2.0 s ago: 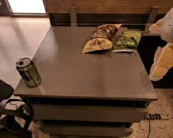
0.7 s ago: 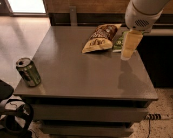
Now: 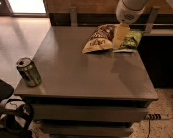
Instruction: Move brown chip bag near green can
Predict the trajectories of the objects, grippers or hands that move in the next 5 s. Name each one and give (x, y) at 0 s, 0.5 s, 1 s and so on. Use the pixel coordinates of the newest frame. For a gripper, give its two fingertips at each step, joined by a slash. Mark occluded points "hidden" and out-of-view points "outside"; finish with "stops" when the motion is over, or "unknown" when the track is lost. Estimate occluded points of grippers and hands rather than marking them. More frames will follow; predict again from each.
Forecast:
robot gripper: (115, 49)/(118, 25) (114, 48)/(116, 25) (108, 48)/(111, 26) (101, 50)/(104, 28) (95, 52)/(99, 30) (96, 53)/(100, 33) (97, 54)/(101, 34) (97, 51)/(100, 40) (97, 49)/(99, 43) stops

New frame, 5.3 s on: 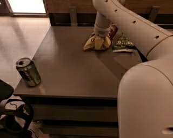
brown chip bag: (102, 38) (102, 38) (102, 38) (102, 37) (103, 35) (104, 32) (107, 27) (110, 21) (117, 15) (116, 15) (115, 15)
robot gripper: (97, 49)/(99, 44) (97, 49)/(99, 44) (97, 49)/(99, 44) (98, 48)/(99, 44) (99, 42)/(100, 39) (101, 35)/(102, 31) (104, 28)/(105, 24) (108, 22)/(108, 18) (114, 16)/(114, 11) (114, 16)/(113, 11) (112, 16)/(110, 11)

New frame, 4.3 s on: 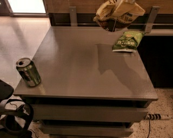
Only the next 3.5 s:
brown chip bag: (117, 15) (115, 15) (111, 22) (106, 32) (101, 42) (94, 48) (91, 48) (89, 46)
robot gripper: (115, 16)/(114, 11) (112, 16)/(111, 11) (108, 23)/(106, 16) (102, 35)/(100, 24) (96, 46)/(95, 31) (92, 52)/(89, 38) (88, 52)/(85, 36) (86, 50)/(83, 32)

